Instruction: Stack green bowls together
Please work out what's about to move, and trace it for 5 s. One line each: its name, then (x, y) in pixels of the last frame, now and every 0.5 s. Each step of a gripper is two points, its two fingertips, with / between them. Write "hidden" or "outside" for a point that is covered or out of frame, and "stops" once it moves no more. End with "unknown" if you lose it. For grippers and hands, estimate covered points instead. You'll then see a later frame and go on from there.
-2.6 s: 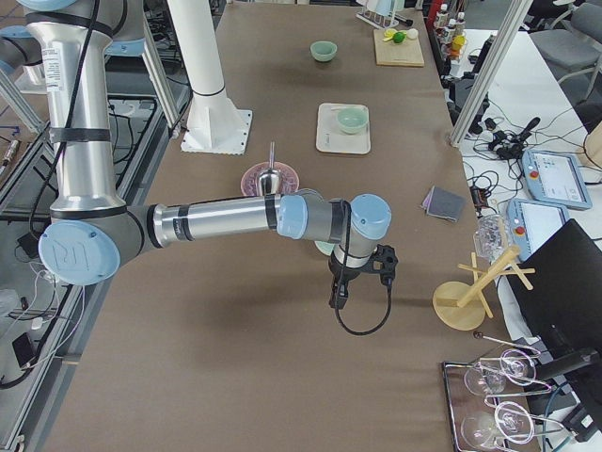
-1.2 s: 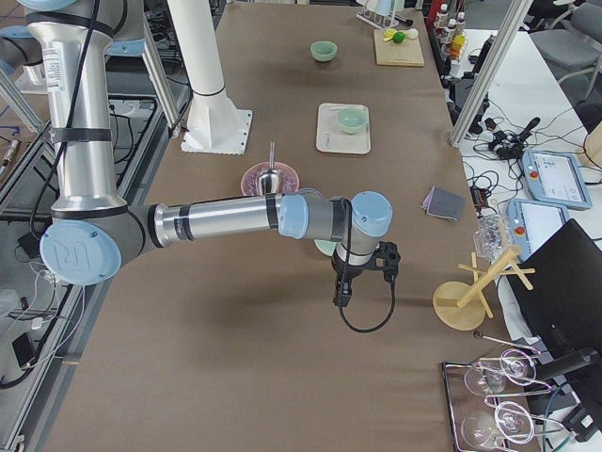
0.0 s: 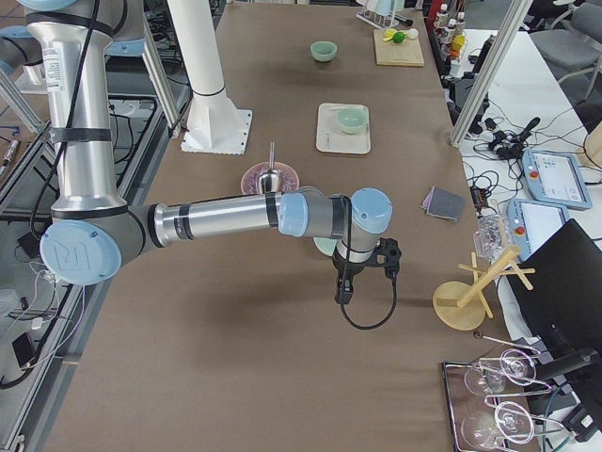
robot's left gripper: outside outside outside outside outside outside/(346, 3) (342, 6)/(343, 11) (336, 18)/(336, 25) (326, 28)/(326, 35) (327, 37)/(327, 43) (329, 41)/(329, 46)
robot's right gripper: (340, 267)/(339, 299) (340, 266)/(340, 298) (341, 266)/(341, 297) (341, 266)/(341, 297) (342, 264)/(342, 296) (347, 260)/(346, 291) (352, 248)/(351, 278) (355, 241)/(354, 270) stops

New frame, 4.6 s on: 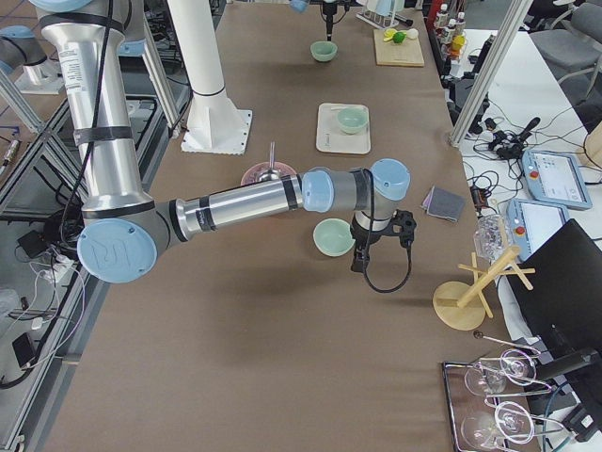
light green bowl: (324, 51) (324, 51) (324, 51) (324, 51) (324, 51) (323, 51) (322, 51) (321, 52) (320, 51) (325, 50) (341, 50)
robot's left gripper: (328, 38)/(328, 44) (329, 41)/(328, 46) (328, 45)/(328, 48) (326, 47)/(326, 50) (325, 47)/(325, 49) (321, 45)/(320, 47) (320, 46)/(320, 48) (320, 47)/(320, 47) (317, 46)/(317, 46) (325, 44)/(326, 44) (337, 43)/(337, 44)
robot's right gripper: (355, 240)/(355, 269) (356, 239)/(355, 268) (356, 239)/(355, 268) (356, 239)/(355, 268) (356, 239)/(355, 268) (356, 238)/(355, 267) (356, 238)/(355, 267) (356, 238)/(355, 267) (356, 238)/(356, 267) (360, 227)/(360, 255) (358, 225)/(360, 250)

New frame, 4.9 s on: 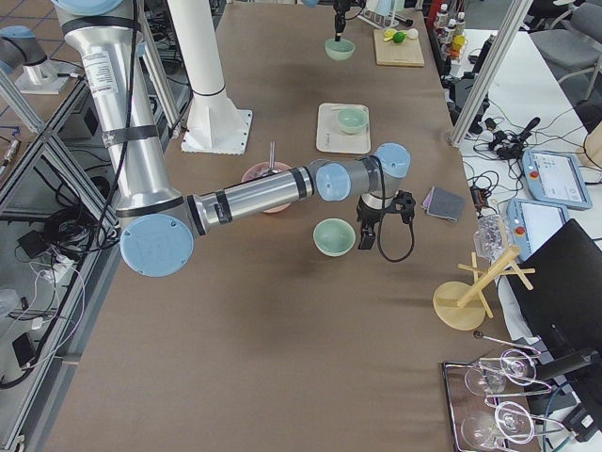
light green bowl: (340, 49) (347, 55) (353, 60) (353, 62) (354, 62) (354, 62) (354, 65) (354, 73) (355, 83) (356, 95) (357, 104)
light green bowl: (334, 237) (334, 237) (334, 237) (334, 237) (333, 237) (332, 237) (334, 231) (341, 214) (348, 201) (352, 192) (356, 184)
robot's left gripper: (334, 43)/(335, 44) (346, 44)/(347, 44) (346, 53)/(346, 53) (347, 54)/(347, 54) (346, 54)/(347, 54) (346, 54)/(347, 54) (346, 54)/(347, 54) (345, 64)/(345, 64) (350, 76)/(351, 76) (351, 90)/(351, 90) (350, 96)/(350, 96)
robot's right gripper: (359, 223)/(361, 248) (351, 232)/(354, 256) (341, 242)/(343, 265) (335, 248)/(337, 267) (333, 252)/(334, 260) (333, 252)/(333, 257) (333, 247)/(334, 248) (342, 227)/(342, 229) (352, 211)/(352, 212) (355, 202)/(355, 203) (355, 197)/(355, 199)

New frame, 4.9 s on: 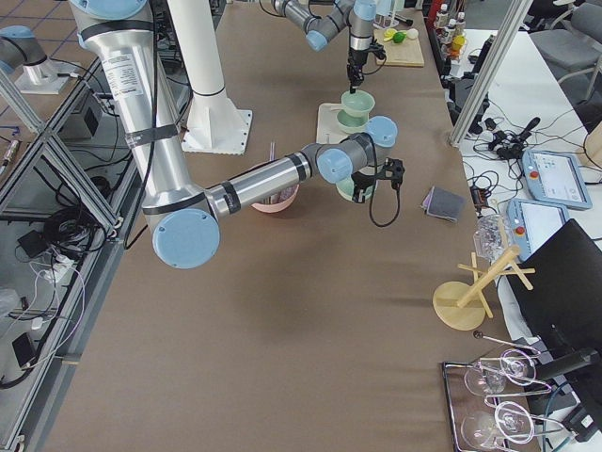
light green bowl: (357, 104) (357, 106) (356, 109) (355, 112) (354, 113) stops
robot's left gripper: (350, 95)/(350, 95) (348, 100)/(348, 100) (348, 102)/(349, 102) (348, 103)/(348, 103) (348, 104)/(349, 105) stops

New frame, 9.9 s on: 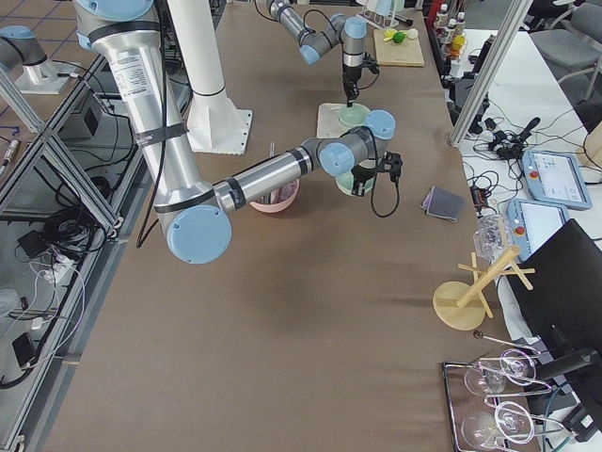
light green bowl: (356, 178) (356, 178) (356, 179) (356, 179) (356, 179) (358, 172) (363, 151) (368, 130) (370, 113) (367, 102) (362, 102)
robot's left gripper: (347, 108)/(348, 108) (347, 108)/(348, 108) (347, 108)/(347, 109) (347, 109)/(347, 110) (347, 109)/(347, 110) (346, 106)/(349, 111) (349, 93)/(356, 101) (349, 81)/(355, 89) (350, 76)/(356, 84) stops
robot's right gripper: (354, 193)/(354, 194) (354, 193)/(354, 194) (354, 193)/(354, 194) (354, 194)/(354, 195) (354, 195)/(354, 196) (354, 194)/(354, 195) (361, 183)/(361, 184) (371, 148)/(371, 149) (365, 124)/(365, 125) (365, 111)/(365, 112) (361, 114)/(361, 115)

